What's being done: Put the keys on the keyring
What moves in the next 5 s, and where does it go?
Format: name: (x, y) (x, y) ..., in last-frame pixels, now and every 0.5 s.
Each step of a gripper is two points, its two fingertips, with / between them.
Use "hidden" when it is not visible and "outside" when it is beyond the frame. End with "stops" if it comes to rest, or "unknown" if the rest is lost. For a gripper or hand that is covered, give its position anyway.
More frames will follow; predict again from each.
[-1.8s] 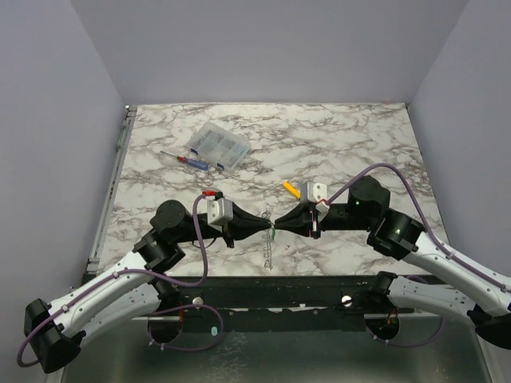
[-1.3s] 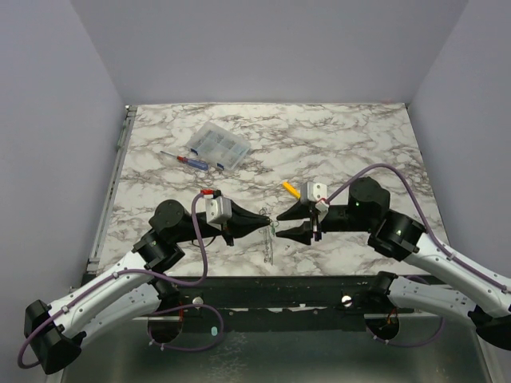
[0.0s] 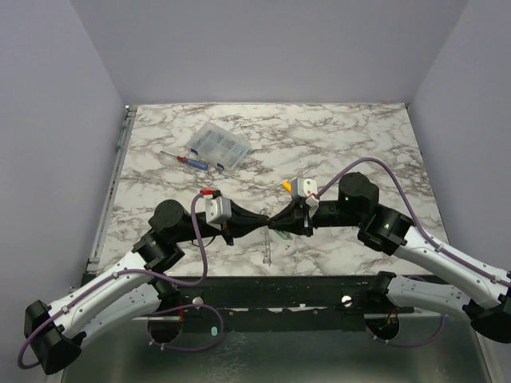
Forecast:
large flat metal keyring: (266, 237) (264, 235) (265, 237) (269, 236) (270, 235) (269, 238) (264, 237) (264, 233) (263, 232) (261, 230) (258, 227)
key with green tag: (280, 233) (276, 231) (277, 232) (284, 233) (288, 239) (285, 239) (280, 235) (271, 226) (270, 227) (267, 225) (263, 220)
robot's left gripper: (270, 220)/(270, 220) (269, 220)/(269, 220) (269, 220)/(269, 220) (266, 212)/(269, 227) (271, 217)/(273, 228) (273, 222)/(274, 228) (272, 222)/(272, 222) (268, 216)/(268, 216) (267, 216)/(267, 216) (265, 217)/(265, 217) (261, 211)/(261, 211)
robot's right gripper: (268, 225)/(268, 222) (267, 225)/(267, 221) (266, 225)/(266, 223) (275, 223)/(275, 222) (276, 232)/(276, 230) (274, 232)/(274, 231) (272, 234)/(272, 224) (274, 234)/(274, 217) (270, 221)/(271, 213) stops

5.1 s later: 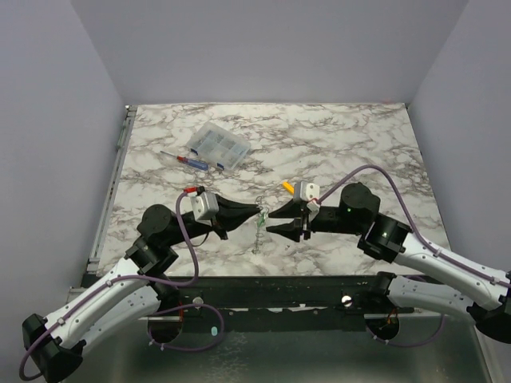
large flat metal keyring: (258, 226) (257, 225) (256, 224) (257, 227) (256, 229) (264, 226) (276, 232) (281, 238) stops
key with green tag: (262, 219) (265, 215) (266, 215) (264, 217) (262, 221) (271, 222) (282, 226) (287, 231) (287, 234) stops
robot's left gripper: (260, 208)/(260, 208) (259, 206)/(259, 206) (261, 208)/(261, 208) (261, 210)/(261, 210) (261, 210)/(261, 210) (255, 196)/(263, 223) (264, 192)/(270, 220) (277, 200)/(279, 223) (281, 213)/(281, 228) (281, 220)/(281, 232) (283, 225)/(283, 227)
robot's right gripper: (266, 229)/(268, 215) (266, 226)/(268, 205) (265, 222)/(268, 201) (261, 218)/(262, 209) (260, 213)/(260, 212) (268, 213)/(268, 212) (283, 224)/(283, 224) (287, 226)/(287, 225) (284, 228)/(285, 228) stops

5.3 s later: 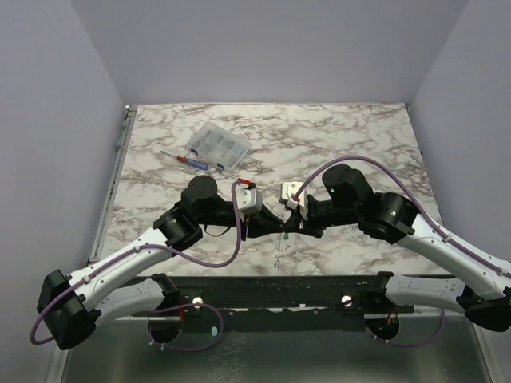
large flat metal keyring: (279, 241) (278, 243) (272, 233) (273, 231) (279, 234) (277, 231) (276, 234) (274, 234) (271, 234) (270, 233) (259, 227)
key with green tag: (286, 235) (286, 235) (280, 223) (279, 221) (279, 222) (279, 221) (279, 224) (278, 225) (277, 225) (274, 223) (271, 219)
robot's left gripper: (284, 224)/(284, 230) (284, 227)/(284, 227) (277, 216)/(277, 216) (277, 215)/(277, 215) (276, 215)/(276, 215) (276, 215)/(276, 215) (277, 216)/(277, 216) (277, 217)/(277, 217) (277, 216)/(277, 216) (274, 214)/(274, 214) (271, 205)/(271, 205)
robot's right gripper: (284, 228)/(284, 227) (284, 228)/(284, 227) (278, 228)/(280, 211) (280, 229)/(286, 200) (281, 230)/(287, 201) (282, 230)/(285, 208) (281, 224)/(284, 207) (279, 220)/(280, 213) (279, 218)/(279, 217) (276, 218)/(276, 217) (271, 215)/(273, 210)

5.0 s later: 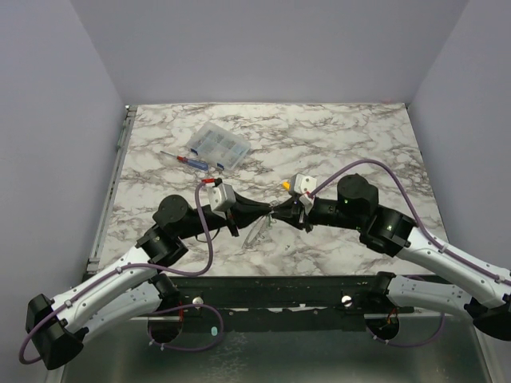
large flat metal keyring: (259, 227) (266, 226) (276, 227) (275, 227) (269, 231) (266, 235) (282, 240) (295, 242) hidden hidden (295, 239)
key with green tag: (271, 219) (269, 216) (274, 219) (273, 220) (271, 220) (272, 219) (297, 231) (315, 237) hidden hidden hidden
robot's left gripper: (271, 206)/(271, 206) (270, 204)/(270, 204) (272, 209)/(272, 209) (272, 210)/(272, 210) (272, 210)/(272, 210) (271, 208)/(271, 208) (269, 203)/(272, 216) (267, 199)/(272, 221) (276, 202)/(285, 224) (302, 229)/(317, 251) (308, 233)/(322, 251)
robot's right gripper: (271, 215)/(273, 210) (277, 221)/(282, 199) (275, 214)/(279, 198) (274, 213)/(276, 202) (271, 215)/(273, 207) (271, 211)/(271, 210) (274, 211)/(274, 210) (284, 200)/(284, 200) (315, 198)/(339, 197) (348, 178)/(374, 188) (357, 176)/(385, 187)

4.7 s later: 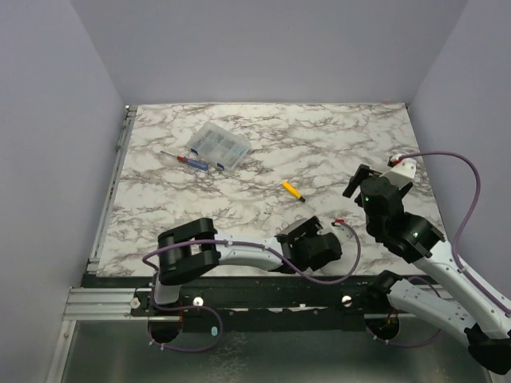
large flat metal keyring: hidden (295, 239) (293, 238) (284, 230) (281, 221) (269, 195) stops
key with green tag: hidden hidden (318, 235) (309, 226) (297, 214) hidden hidden hidden hidden hidden hidden
robot's left gripper: (304, 231)/(319, 252) (309, 238)/(321, 253) (306, 240)/(312, 248) (299, 242)/(299, 242) (290, 216)/(290, 216) (268, 193)/(268, 193) (258, 187)/(258, 187) (261, 189)/(261, 189) stops
robot's right gripper: (354, 177)/(381, 187) (356, 176)/(384, 186) (354, 176)/(382, 185) (354, 177)/(382, 185) (350, 177)/(377, 179) (322, 185)/(345, 177) (283, 210)/(298, 191) (269, 208)/(282, 189) (268, 196)/(280, 184) (265, 193)/(276, 183) (268, 190)/(271, 187)

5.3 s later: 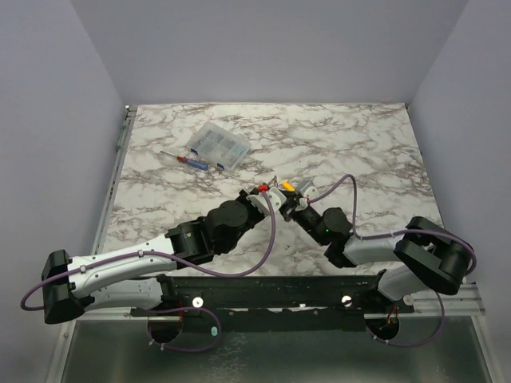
large flat metal keyring: (270, 198) (270, 198) (272, 198) (278, 201) (285, 207) (272, 207) (246, 203) (222, 189) (231, 191) (255, 207) (265, 214)
key with green tag: hidden (279, 184) (282, 185) (284, 185) (283, 183) (271, 185) (247, 182) hidden hidden hidden hidden
robot's left gripper: (261, 192)/(261, 192) (261, 192)/(261, 192) (262, 192)/(262, 192) (265, 194)/(265, 195) (253, 183)/(271, 202) (204, 161)/(234, 171) (187, 156)/(219, 161) (172, 156)/(205, 157) stops
robot's right gripper: (270, 190)/(271, 188) (276, 186)/(277, 185) (279, 186)/(280, 185) (281, 187)/(282, 185) (283, 187)/(284, 186) (272, 189)/(273, 187) (248, 185)/(249, 184) (216, 168)/(217, 167) (257, 219)/(258, 219) (278, 237)/(279, 236) (281, 253)/(291, 248)

